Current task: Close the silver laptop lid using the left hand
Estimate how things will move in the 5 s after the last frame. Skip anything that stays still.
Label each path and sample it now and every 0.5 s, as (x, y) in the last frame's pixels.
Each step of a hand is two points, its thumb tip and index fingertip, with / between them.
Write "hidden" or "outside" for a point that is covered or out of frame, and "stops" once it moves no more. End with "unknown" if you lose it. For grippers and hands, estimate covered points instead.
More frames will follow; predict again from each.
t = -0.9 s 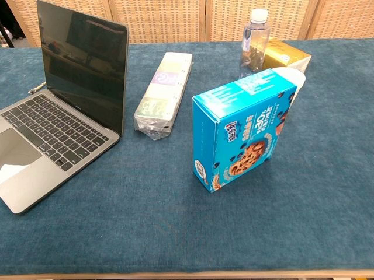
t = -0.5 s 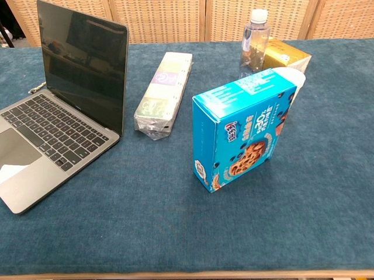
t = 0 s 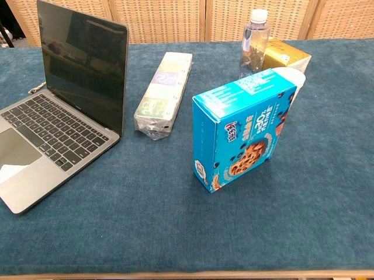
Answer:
silver laptop: (62, 111) (62, 111) (62, 111) (61, 111) (56, 112) (49, 115) (45, 117) (41, 121) (36, 133) (35, 142) (35, 145)
five-fingered robot hand: outside (100, 10)/(100, 0) (119, 24)/(119, 13) (133, 41)/(127, 32) (121, 38)/(103, 27) (103, 39)/(82, 27) (94, 35)/(73, 29) (84, 38)/(61, 43) (62, 57)/(35, 66) (46, 88)/(20, 91) (32, 118)/(7, 117)

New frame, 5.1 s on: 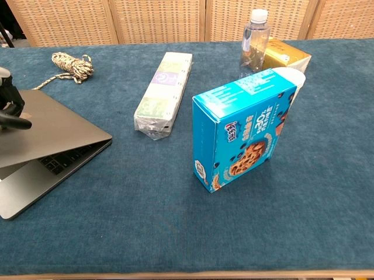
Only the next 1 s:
five-fingered robot hand: (29, 124)/(5, 123) (30, 147)/(9, 146) (27, 128)/(23, 135)

